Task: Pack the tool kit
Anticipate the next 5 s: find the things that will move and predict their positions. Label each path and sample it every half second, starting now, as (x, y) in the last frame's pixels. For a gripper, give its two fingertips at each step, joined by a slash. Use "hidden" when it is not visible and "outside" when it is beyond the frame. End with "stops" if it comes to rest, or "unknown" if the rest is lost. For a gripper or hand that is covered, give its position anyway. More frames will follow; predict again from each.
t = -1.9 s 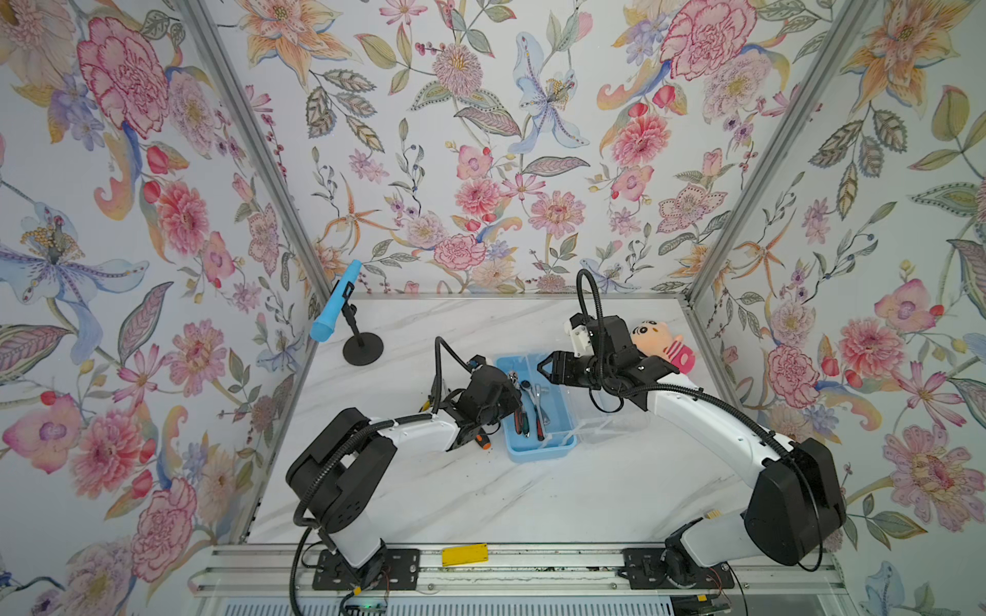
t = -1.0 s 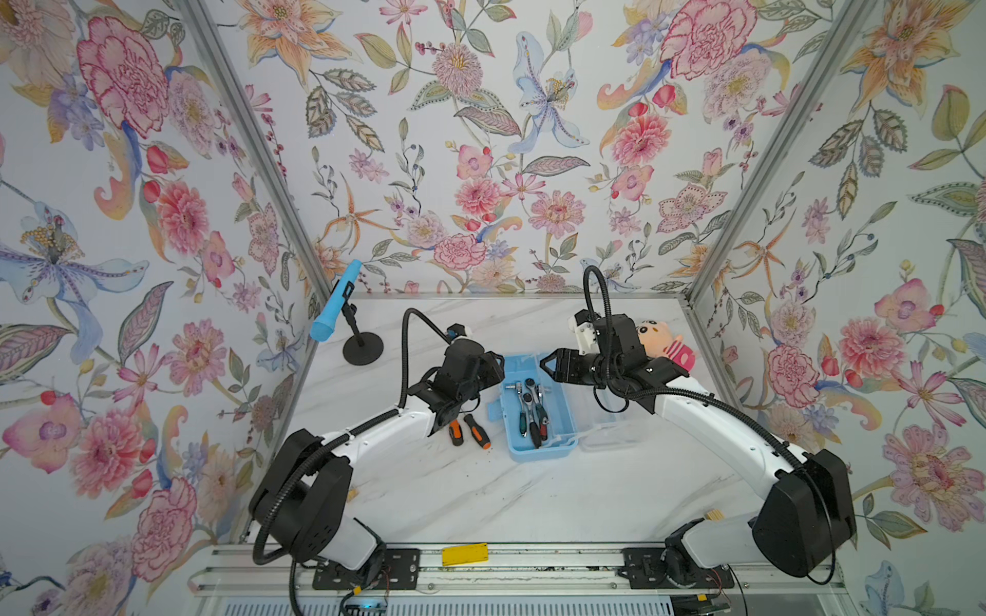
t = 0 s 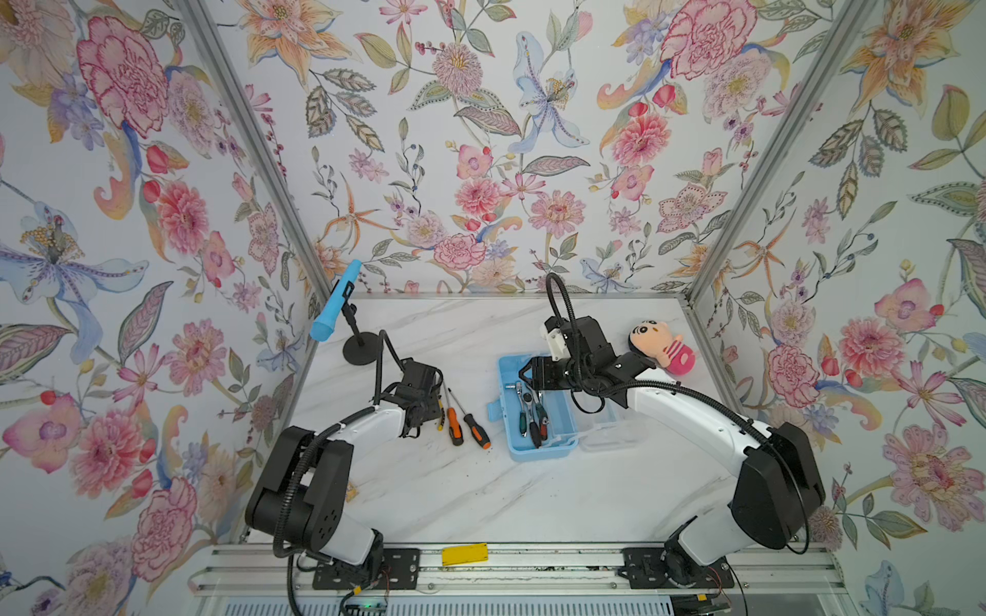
yellow-handled pliers: (433, 399) (433, 399) (433, 399) (431, 391) (473, 351) (553, 370) (570, 380) (570, 389) (569, 392) (569, 393) hidden
left gripper: (441, 407)/(427, 402) (441, 408)/(427, 403) (440, 407)/(428, 403) (436, 399)/(426, 395) (479, 363)/(467, 357) (557, 378)/(546, 373) (574, 385)/(564, 381) (575, 391)/(563, 386) (526, 400)/(517, 390) (472, 415)/(465, 402) (443, 428)/(437, 415)
right gripper: (519, 371)/(527, 383) (518, 371)/(526, 383) (518, 371)/(525, 383) (518, 371)/(525, 383) (535, 357)/(542, 370) (564, 359)/(572, 372) (570, 359)/(578, 373) (566, 360)/(574, 374) (534, 369)/(542, 383) (490, 390)/(499, 403) (460, 412)/(471, 424)

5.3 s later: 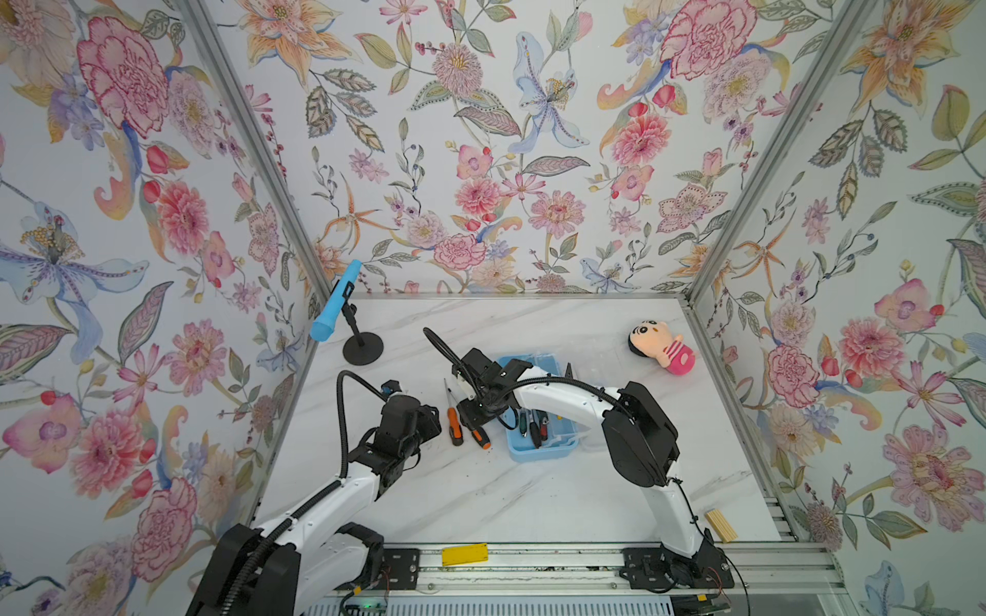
black and orange screwdriver: (471, 422) (471, 422) (473, 421) (472, 415) (494, 395) (569, 357) (593, 378) (598, 390) stops
left gripper: (441, 427)/(434, 413) (440, 426)/(432, 412) (439, 427)/(431, 413) (440, 424)/(433, 410) (441, 417)/(435, 404) (443, 412)/(438, 400) (445, 411)/(441, 399) (445, 411)/(441, 399) (440, 416)/(436, 401) (427, 428)/(426, 408) (422, 441)/(421, 420)
right gripper: (459, 414)/(471, 425) (464, 423)/(477, 423) (469, 426)/(478, 421) (469, 421)/(477, 416) (490, 403)/(498, 398) (566, 367)/(575, 364) (589, 386)/(599, 383) (593, 396)/(604, 393) (557, 391)/(569, 391) (476, 384)/(487, 391) (444, 418)/(458, 419)

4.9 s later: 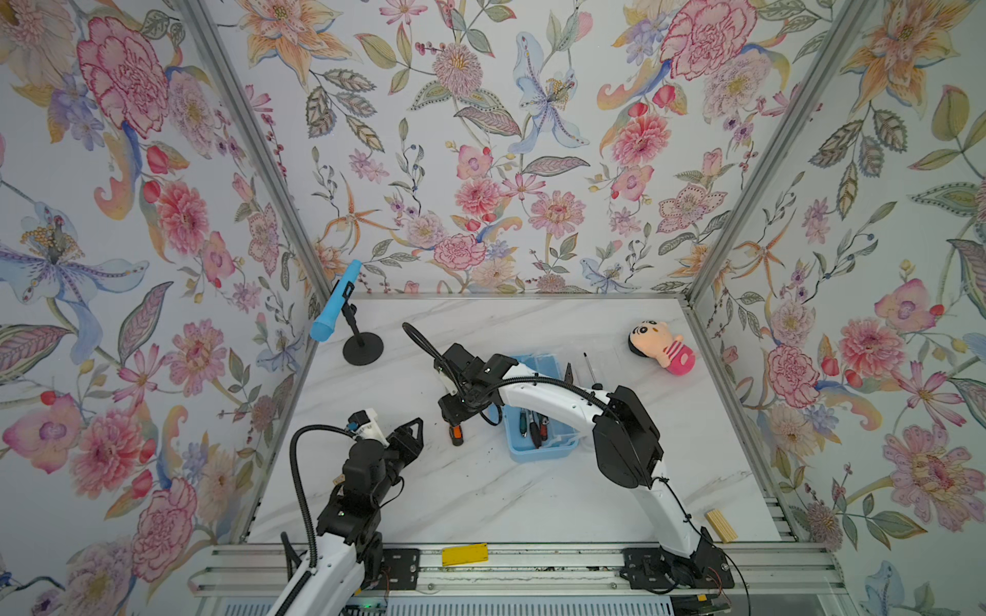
orange-handled screwdriver: (453, 416) (453, 416) (453, 416) (456, 403) (524, 353) (614, 360) (619, 383) stops
left gripper: (422, 440)/(421, 419) (422, 445)/(421, 425) (424, 448)/(422, 430) (427, 425)/(425, 405) (455, 398)/(455, 380) (497, 372)/(501, 356) (503, 371)/(508, 356) (503, 375)/(508, 359) stops
right gripper: (444, 417)/(458, 419) (447, 423)/(459, 420) (450, 423)/(459, 419) (453, 410)/(462, 405) (521, 362)/(531, 360) (609, 371)/(619, 369) (613, 392)/(624, 390) (614, 391)/(625, 392) (625, 385)/(632, 394) (652, 409)/(653, 423) (646, 420)/(650, 434)

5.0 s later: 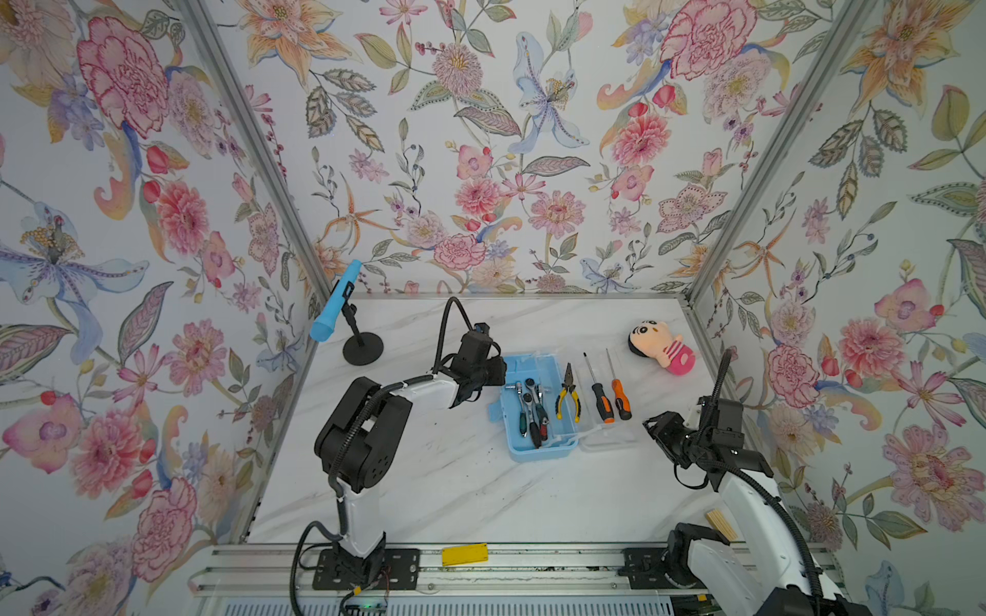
blue toolbox with clear lid: (565, 402) (565, 402) (565, 402) (565, 402) (565, 400) (561, 398) (557, 394) (547, 393) (542, 392) stops
yellow-handled pliers: (569, 393) (569, 393) (569, 393) (569, 393) (568, 393) (563, 391) (554, 390) (544, 388) hidden hidden hidden
black and orange screwdriver: (598, 391) (598, 391) (598, 391) (598, 391) (597, 391) (591, 389) (578, 383) (555, 383) hidden hidden hidden
orange-handled screwdriver: (618, 388) (618, 388) (618, 388) (618, 388) (618, 388) (612, 385) (598, 382) (572, 382) hidden hidden hidden
right gripper: (646, 420)/(650, 434) (642, 423)/(647, 437) (637, 425)/(643, 439) (636, 427)/(639, 441) (635, 430)/(634, 443) (632, 424)/(630, 438) (627, 414)/(626, 428) (587, 404)/(589, 419) (549, 404)/(553, 421) (519, 406)/(525, 425) (514, 402)/(523, 422)

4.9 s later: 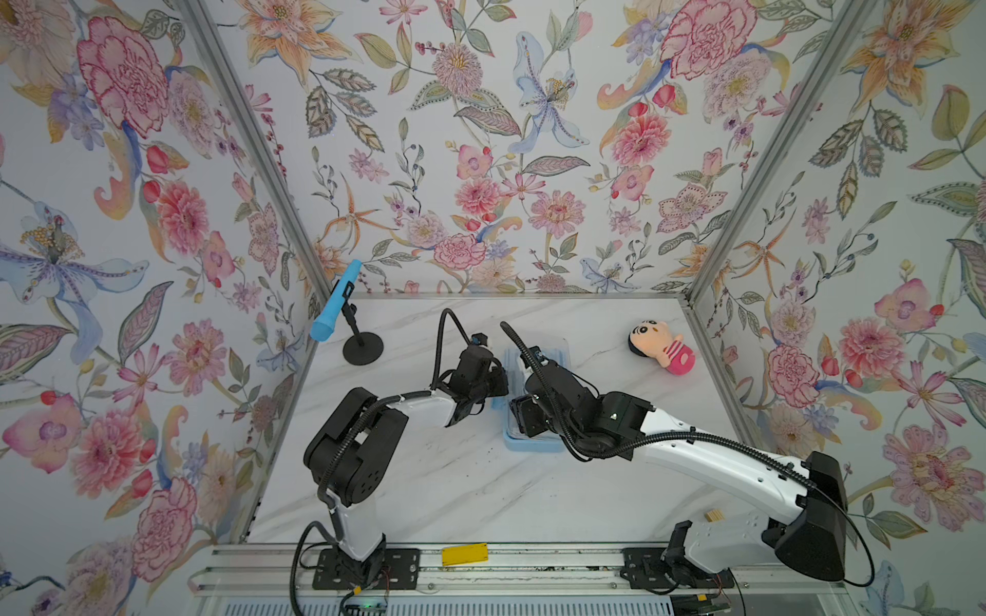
left gripper: (507, 390)/(505, 374) (501, 389)/(501, 372) (490, 411)/(490, 393) (491, 435)/(495, 416) (502, 448)/(506, 428) (509, 447)/(513, 429) (511, 439)/(512, 422) (516, 433)/(516, 416) (515, 429)/(515, 412) (510, 424)/(511, 407) (505, 417)/(506, 399)
right gripper: (510, 405)/(519, 425) (533, 387)/(541, 405) (532, 381)/(538, 398) (524, 387)/(530, 402) (526, 386)/(532, 401) (531, 384)/(537, 399) stops

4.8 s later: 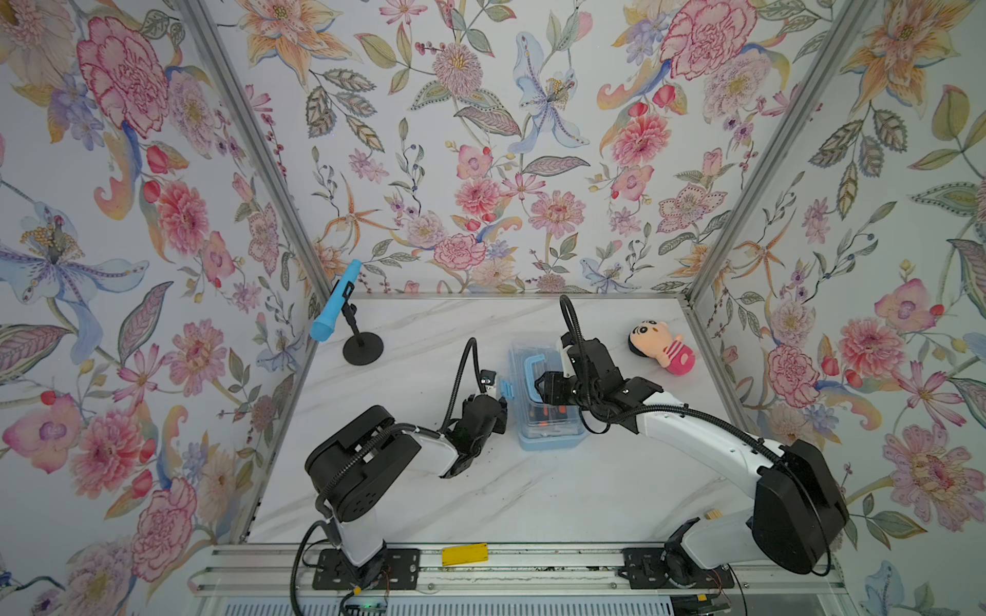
left gripper: (505, 419)/(507, 400) (505, 414)/(505, 396) (506, 410)/(506, 392) (507, 408)/(507, 389) (508, 407)/(508, 388) (509, 405)/(509, 386) (511, 401)/(511, 383) (515, 400)/(514, 381) (515, 405)/(515, 387) (515, 408)/(515, 389) (496, 395)/(493, 376)
right gripper: (535, 382)/(541, 397) (535, 382)/(541, 397) (537, 380)/(543, 395) (538, 379)/(544, 394) (538, 379)/(544, 394) (538, 379)/(544, 394) (538, 379)/(544, 394) (538, 379)/(544, 394) (536, 378)/(543, 393) (537, 379)/(544, 394) (561, 364)/(568, 378)

